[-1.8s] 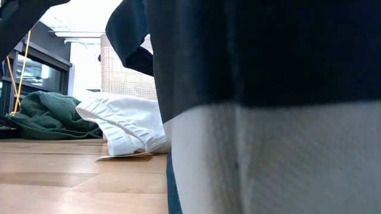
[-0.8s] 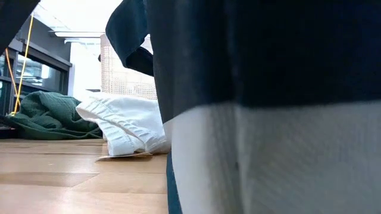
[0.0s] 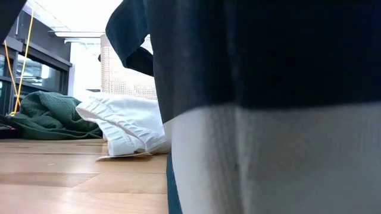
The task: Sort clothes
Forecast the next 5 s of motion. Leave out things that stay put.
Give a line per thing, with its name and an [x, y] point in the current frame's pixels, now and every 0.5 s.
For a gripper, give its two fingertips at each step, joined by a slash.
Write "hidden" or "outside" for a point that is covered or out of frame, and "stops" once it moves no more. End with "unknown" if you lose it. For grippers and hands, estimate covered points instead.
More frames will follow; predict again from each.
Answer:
white garment: [132, 124] [132, 124] [132, 124] [132, 124] [132, 124] [132, 124] [132, 124] [132, 124] [129, 118] [124, 74] [123, 23]
left gripper: outside outside outside outside outside outside [107, 83]/[130, 64] [103, 108]/[116, 100] [112, 100]/[118, 96] outside outside

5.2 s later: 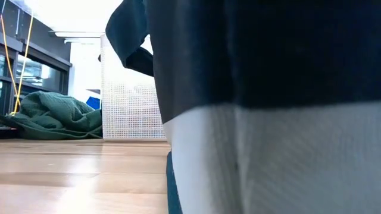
navy and white fabric bin: [271, 95] [271, 95] [271, 95] [271, 95] [271, 95] [271, 95] [255, 95] [215, 93] [190, 93] stops

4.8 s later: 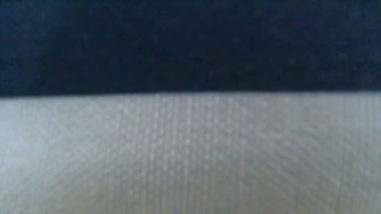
navy and white fabric bin: [190, 95] [190, 95] [190, 95] [190, 95] [190, 95] [190, 95] [192, 102] [201, 98] stops

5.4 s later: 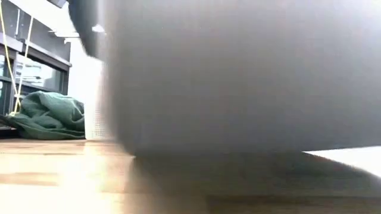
white perforated plastic basket: [162, 90] hidden hidden hidden hidden hidden hidden [164, 90] [164, 90] [174, 89] [187, 87]
navy and white fabric bin: [241, 62] [217, 95] [211, 95] [204, 94] [197, 91] [190, 89] [247, 92] [304, 95] [316, 95] stops
right gripper: outside outside outside outside outside outside outside outside [201, 12]/[215, 11] [210, 26]/[221, 26] [220, 40]/[226, 42]

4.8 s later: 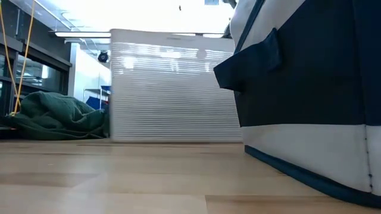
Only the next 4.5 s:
white perforated plastic basket: [183, 87] [192, 86] [201, 84] stops
dark green garment: [64, 119] [64, 119] [64, 119] [64, 120] [65, 122] [88, 96] [142, 31] [201, 11] [198, 36] [198, 39]
left gripper: outside outside [89, 95]/[99, 97] [73, 114]/[86, 118] [68, 124]/[81, 128] [73, 121]/[79, 124] outside outside [146, 18]/[162, 16] [136, 46]/[151, 45]

